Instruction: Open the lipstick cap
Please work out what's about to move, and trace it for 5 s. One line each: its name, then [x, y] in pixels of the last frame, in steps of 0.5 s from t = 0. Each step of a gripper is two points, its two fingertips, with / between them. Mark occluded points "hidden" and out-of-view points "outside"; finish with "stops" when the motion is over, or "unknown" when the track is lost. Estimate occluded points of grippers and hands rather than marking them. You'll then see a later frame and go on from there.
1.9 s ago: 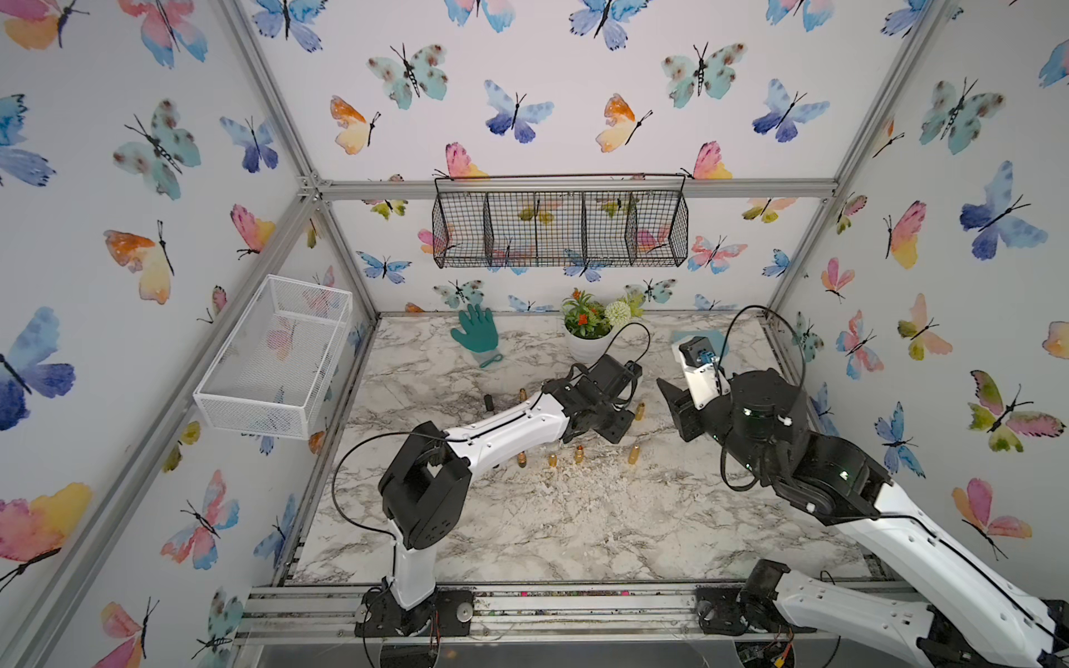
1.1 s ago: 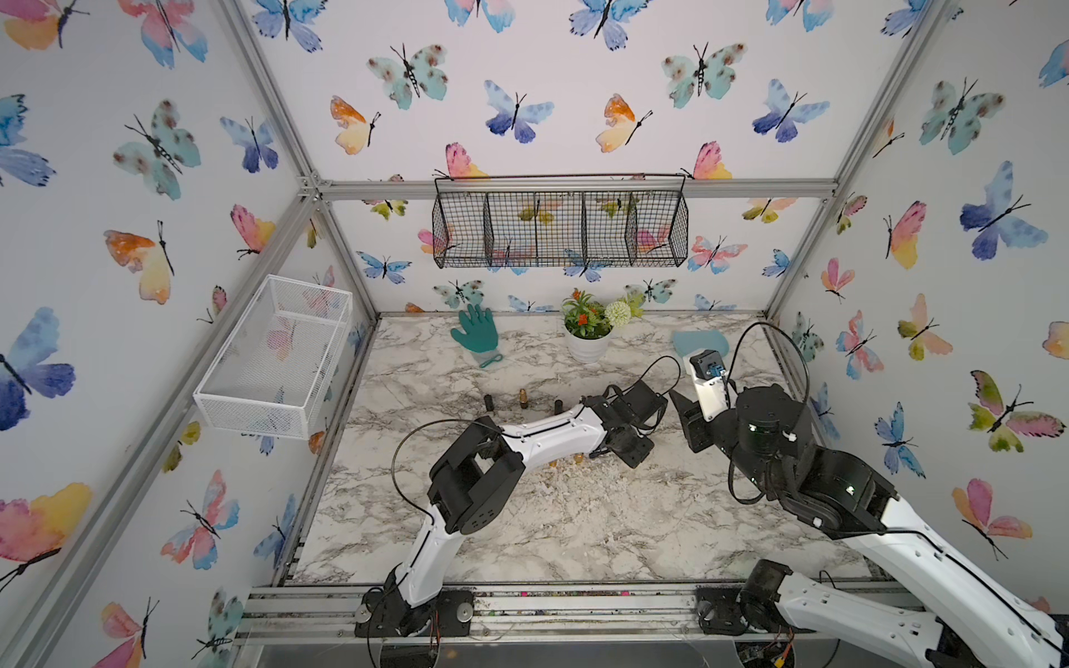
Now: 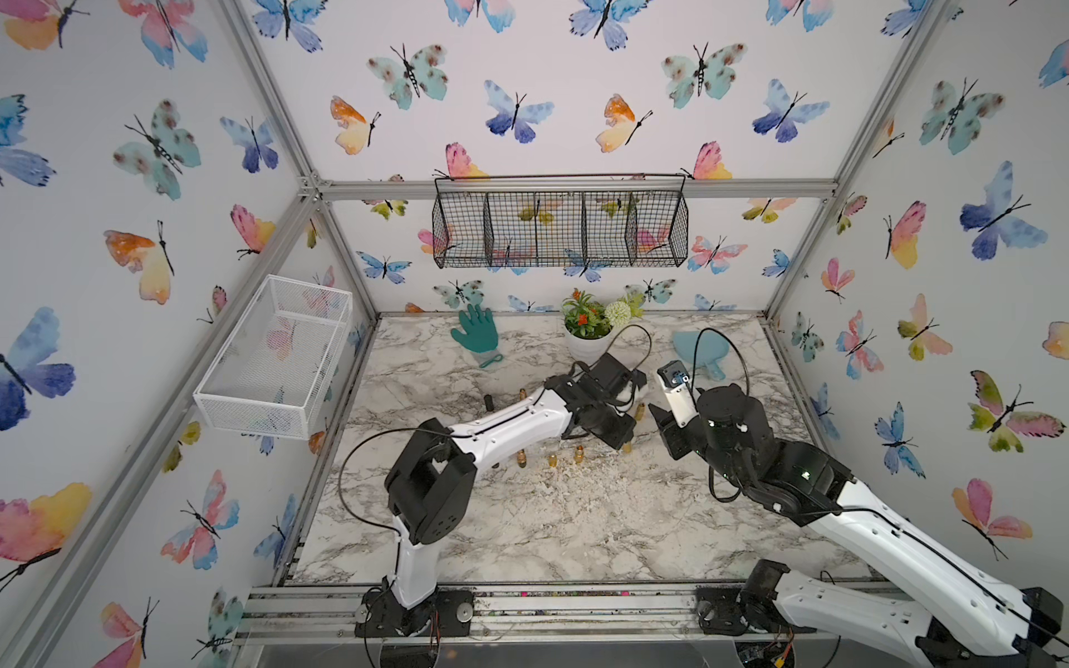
gold lipstick cap: [626, 443] [585, 402] [585, 412] [582, 410] [570, 396] hidden hidden hidden [613, 456] stops
gold lipstick body: [626, 449] [590, 412] [590, 421] [587, 417] [608, 408] [631, 398] [643, 394] [645, 392] [630, 399] [601, 405] [582, 407]
robot's left gripper: [623, 432]/[628, 435] [579, 397]/[584, 397] [580, 409]/[584, 409] [577, 403]/[580, 403] [546, 377]/[549, 375] [605, 421]/[611, 422] [610, 453]/[615, 456] [607, 453]/[618, 461] [612, 412]/[630, 420] [555, 391]/[569, 389] [565, 398]/[576, 396]
robot's right gripper: [649, 407]/[670, 394] [600, 434]/[616, 417] [587, 428]/[595, 418] [587, 424]/[592, 418] [610, 430]/[615, 424] [647, 397]/[654, 391] [646, 407]/[653, 401] [645, 409]/[651, 403] [637, 412]/[644, 407] [600, 421]/[606, 416] [577, 417]/[582, 411]

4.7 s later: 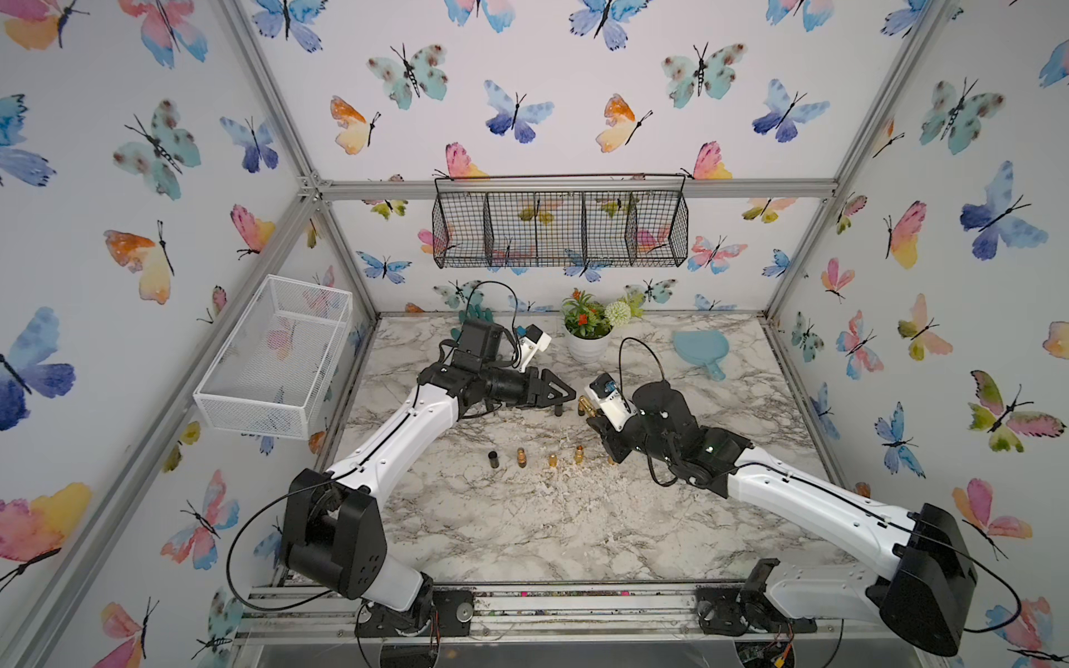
gold lipstick body: [588, 406] [578, 407] [576, 409] [578, 406] hidden hidden hidden hidden hidden [638, 451] [638, 451]
robot's left gripper: [562, 396]/[574, 394] [566, 399]/[576, 397] [573, 402]/[577, 402] [575, 399]/[578, 399] [585, 389]/[590, 390] [640, 426]/[645, 429] [641, 440]/[646, 444] [639, 443]/[647, 450] [632, 435]/[649, 448] [575, 363]/[614, 373] [445, 372]/[485, 363]
robot's right gripper: [589, 420]/[595, 415] [574, 421]/[579, 415] [572, 422]/[577, 415] [572, 420]/[585, 405] [607, 407]/[623, 392] [649, 391]/[670, 380] [656, 392]/[677, 382] [654, 396]/[676, 386] [658, 390]/[680, 381] [612, 383]/[657, 363] [684, 370]/[730, 369]

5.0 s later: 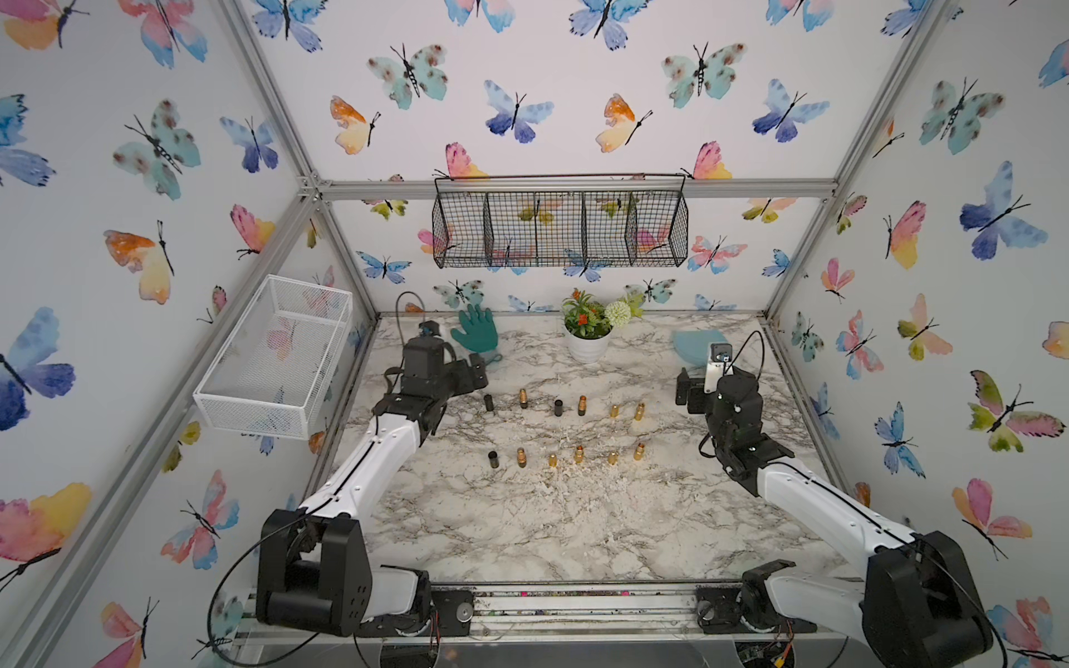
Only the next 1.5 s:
robot's left gripper: [445, 372]/[485, 363] [403, 411]/[445, 402] [406, 417]/[447, 411] [410, 417]/[452, 414]
robot's right gripper: [684, 370]/[730, 369] [701, 388]/[745, 390] [700, 401]/[741, 404] [701, 405]/[743, 408]

